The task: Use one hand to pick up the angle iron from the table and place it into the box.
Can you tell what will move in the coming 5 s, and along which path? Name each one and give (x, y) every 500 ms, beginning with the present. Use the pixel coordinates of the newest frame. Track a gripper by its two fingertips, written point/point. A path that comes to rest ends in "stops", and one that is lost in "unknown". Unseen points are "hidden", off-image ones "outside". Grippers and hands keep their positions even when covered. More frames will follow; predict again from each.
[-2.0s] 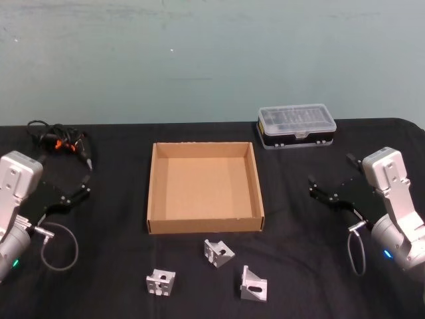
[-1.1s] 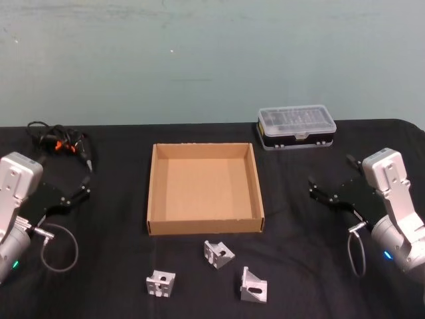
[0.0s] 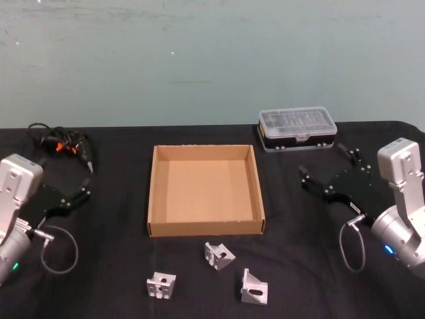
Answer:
silver angle bracket: (254, 286) (254, 286) (254, 286) (254, 286) (254, 286) (254, 286) (254, 286) (252, 272) (245, 201) (222, 146) (208, 140)
robot's right gripper: (303, 167)/(339, 146) (274, 211)/(298, 177) (262, 290)/(268, 242) (248, 308)/(253, 261) (243, 305)/(250, 262) (241, 303)/(249, 261) (242, 294)/(246, 269) (242, 289)/(246, 270) (233, 203)/(241, 186) (209, 144)/(220, 130) (193, 138)/(205, 127)

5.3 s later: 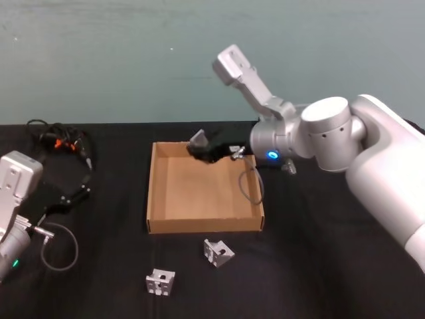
silver angle bracket: (201, 143) (204, 164) (209, 178) (213, 185) stops
robot's right gripper: (191, 150)/(202, 139) (194, 172)/(204, 161) (196, 177)/(206, 166) (192, 180)/(210, 162) (190, 183)/(213, 159) (186, 161)/(211, 137) (200, 198)/(215, 163) (209, 238)/(219, 199) (209, 261)/(215, 220) (210, 270)/(214, 230) (207, 272)/(211, 232)

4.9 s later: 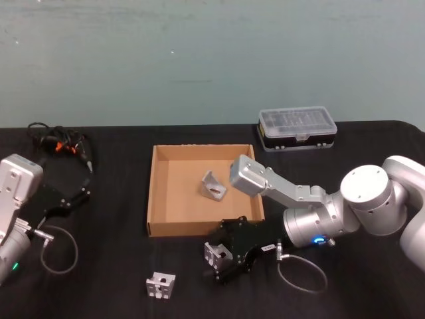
silver angle bracket: (218, 255) (218, 255) (218, 255) (217, 253) (216, 251) (212, 242) (206, 211) (198, 186) (190, 188) (188, 194) (189, 201)
robot's right gripper: (207, 272)/(211, 232) (207, 271)/(211, 232) (207, 263)/(209, 240) (208, 258)/(210, 244) (210, 253)/(211, 249) (209, 250)/(209, 245) (198, 205)/(198, 201) (190, 179)/(191, 176) (181, 185)/(183, 182) (180, 187)/(182, 184) (175, 193)/(184, 178)

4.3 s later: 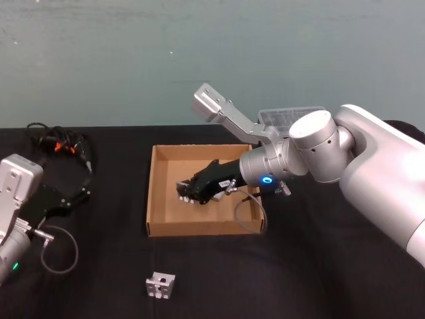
silver angle bracket: (188, 191) (189, 198) (189, 205) (189, 207) (189, 207) hidden (189, 207) stops
robot's right gripper: (180, 187)/(182, 184) (176, 190)/(183, 181) (172, 197)/(186, 174) (171, 200)/(188, 172) (167, 185)/(184, 156) (144, 248)/(145, 204) (167, 298)/(156, 252) (168, 308)/(160, 265) (161, 306)/(156, 263) (160, 309)/(157, 267) (159, 311)/(156, 271)

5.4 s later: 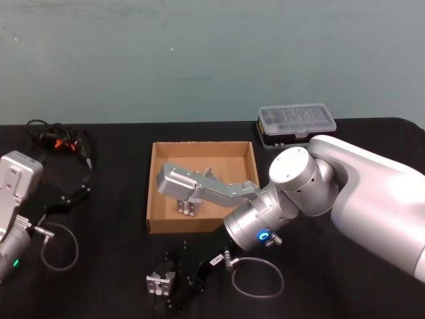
silver angle bracket: (161, 284) (161, 285) (161, 289) (157, 288) (153, 245) (184, 199) (220, 192) (226, 197) (225, 202) (226, 207) (226, 209)
robot's right gripper: (159, 310)/(157, 272) (157, 301)/(156, 280) (159, 291)/(159, 287) (158, 290)/(157, 286) (151, 246)/(151, 242) (185, 187)/(186, 184) (220, 189)/(222, 186) (224, 194)/(225, 191) (221, 200)/(222, 197) (222, 203)/(223, 200) (217, 208)/(223, 196)

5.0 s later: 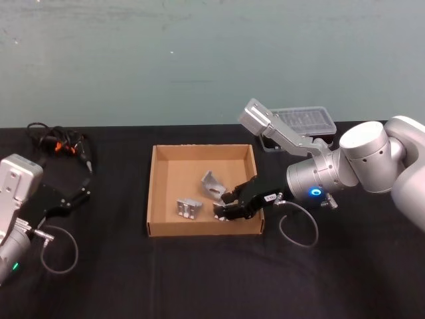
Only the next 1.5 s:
robot's right gripper: (217, 208)/(223, 196) (209, 213)/(221, 187) (217, 173)/(238, 141) (245, 177)/(273, 151)

